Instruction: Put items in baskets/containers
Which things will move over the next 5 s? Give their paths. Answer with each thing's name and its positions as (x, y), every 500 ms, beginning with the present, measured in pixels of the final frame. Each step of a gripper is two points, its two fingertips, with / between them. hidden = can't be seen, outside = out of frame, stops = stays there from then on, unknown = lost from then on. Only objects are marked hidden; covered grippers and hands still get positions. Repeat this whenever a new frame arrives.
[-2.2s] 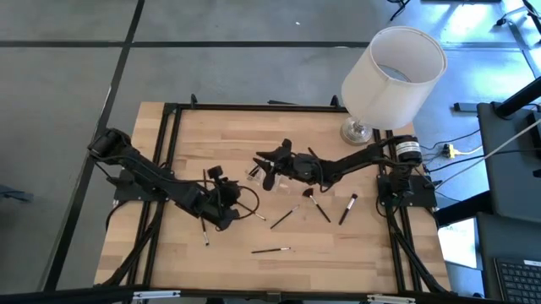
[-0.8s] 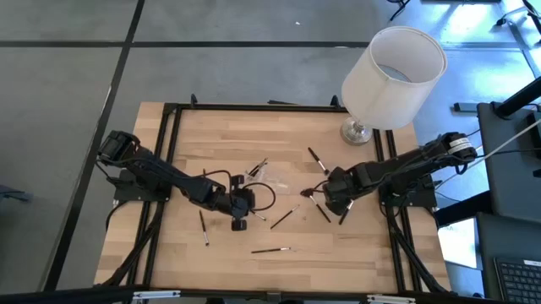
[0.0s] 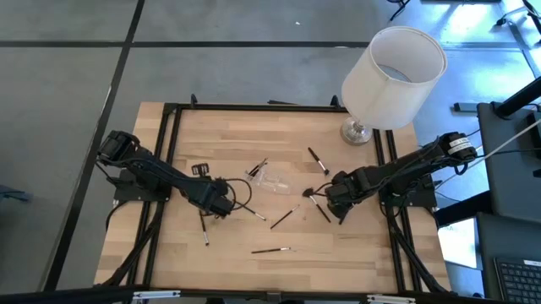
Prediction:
slim black makeup brush: hidden hidden (205, 186) hidden hidden hidden hidden hidden hidden hidden (256, 170)
robot's left gripper: (207, 184)/(207, 189) (207, 188)/(205, 191) (212, 188)/(207, 194) (204, 190)/(200, 195) (205, 193)/(204, 194) (216, 195)/(216, 196) (255, 191)/(255, 192) (269, 155)/(270, 156) (263, 166)/(264, 169) (266, 202)/(265, 209) (257, 212)/(254, 218)
robot's right gripper: (345, 203)/(351, 197) (333, 197)/(338, 191) (331, 191)/(336, 184) (330, 192)/(335, 185) (327, 192)/(332, 186) (319, 189)/(324, 183) (321, 194)/(326, 189) (319, 191)/(324, 186) (319, 191)/(324, 186) (319, 191)/(324, 185) (313, 188)/(318, 183)

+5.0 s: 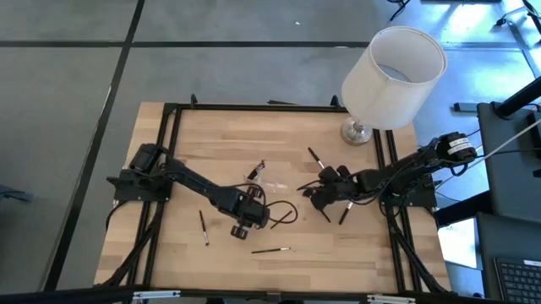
robot's left gripper: (257, 212)/(254, 218) (253, 214)/(253, 216) (268, 195)/(268, 197) (287, 162)/(288, 163) (280, 164)/(281, 166) (285, 175)/(287, 180) (298, 192)/(299, 195) (311, 204)/(312, 207) (301, 209)/(302, 212) (295, 211)/(296, 214) (292, 216)/(292, 216)
robot's right gripper: (313, 188)/(318, 183) (311, 189)/(316, 183) (311, 189)/(316, 183) (312, 189)/(316, 184) (312, 191)/(317, 185) (313, 194)/(317, 188) (313, 193)/(318, 187) (336, 193)/(338, 189) (343, 176)/(346, 173) stops

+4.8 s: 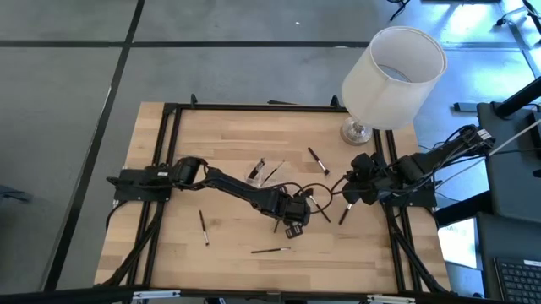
long black eyeshadow brush: (281, 215) (275, 215) (267, 216) hidden hidden (246, 223) hidden hidden hidden (219, 232) (217, 234)
thick round-tipped makeup brush: (347, 209) (347, 209) (347, 209) (347, 209) (347, 209) (347, 209) (345, 209) hidden hidden (289, 163) (284, 169)
robot's left gripper: (293, 212)/(293, 214) (302, 212)/(302, 213) (292, 209)/(292, 210) (280, 214)/(280, 214) (257, 211)/(258, 212) (256, 212)/(256, 212) (249, 200)/(249, 201) (232, 179)/(232, 180) (227, 177)/(228, 177) (231, 172)/(232, 173) (231, 173)/(231, 174)
robot's right gripper: (344, 176)/(347, 173) (343, 175)/(346, 172) (352, 198)/(354, 195) (355, 207)/(355, 203) (352, 205)/(353, 201) (347, 205)/(352, 202) (340, 207)/(353, 206) (346, 204)/(347, 203) (314, 181)/(316, 179) (285, 159)/(287, 157) (283, 165)/(287, 162)

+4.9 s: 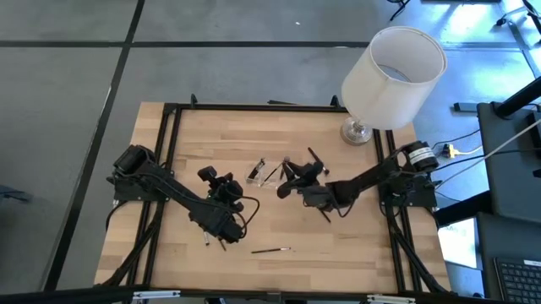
thick black foundation brush: (319, 161) (319, 161) (319, 161) (319, 161) (319, 161) (319, 161) (316, 170) (314, 182) (312, 188) hidden hidden
robot's left gripper: (231, 173)/(231, 174) (231, 174)/(232, 175) (250, 179)/(251, 180) (250, 182)/(252, 186) (251, 183)/(253, 187) (251, 183)/(253, 187) (251, 184)/(253, 188) (250, 186)/(252, 190) (244, 180)/(246, 184) stops
robot's right gripper: (283, 163)/(286, 161) (286, 169)/(291, 165) (316, 177)/(321, 173) (331, 187)/(337, 181) (332, 179)/(340, 172) (323, 174)/(330, 167) (330, 175)/(331, 175) (342, 191)/(342, 191) (325, 175)/(325, 174) (315, 162)/(314, 162) (309, 166)/(305, 164)

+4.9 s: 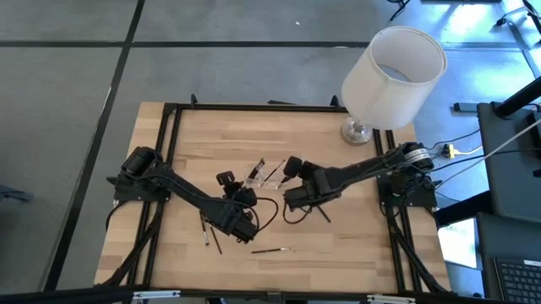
robot's left gripper: (244, 182)/(246, 186) (243, 183)/(245, 187) (242, 188)/(243, 192) (243, 184)/(245, 188) (243, 180)/(245, 184) (244, 184)/(245, 186) (244, 188)/(244, 188) (246, 185)/(246, 185) (252, 202)/(252, 202) (252, 199)/(252, 199) (237, 192)/(237, 192)
robot's right gripper: (309, 164)/(306, 163) (308, 158)/(307, 152) (317, 176)/(322, 169) (306, 230)/(308, 222) (307, 237)/(309, 230) (295, 214)/(297, 209) (308, 212)/(308, 211) (332, 202)/(337, 197) (317, 209)/(323, 201) (309, 198)/(314, 191) (309, 196)/(312, 192)

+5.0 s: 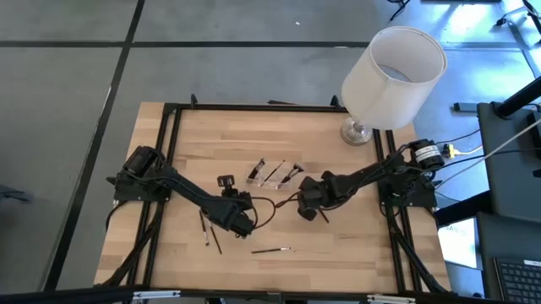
black fan brush: (315, 204) (317, 203) (309, 183) (299, 168) (297, 160) (294, 158) (286, 164) (286, 166) stops
robot's left gripper: (237, 192)/(237, 192) (237, 192)/(237, 192) (235, 192)/(235, 192) (237, 190)/(237, 190) (237, 190)/(237, 190) (240, 189)/(240, 189) (240, 188)/(240, 190) (242, 188)/(243, 191) (248, 189)/(249, 191) stops
robot's right gripper: (309, 196)/(312, 192) (311, 198)/(311, 198) (306, 176)/(306, 176) (300, 158)/(300, 158) (301, 153)/(301, 153) (298, 148)/(298, 148) (287, 155)/(289, 154) (287, 164)/(293, 160) (278, 147)/(282, 143) (285, 156)/(288, 152) (292, 162)/(295, 157)

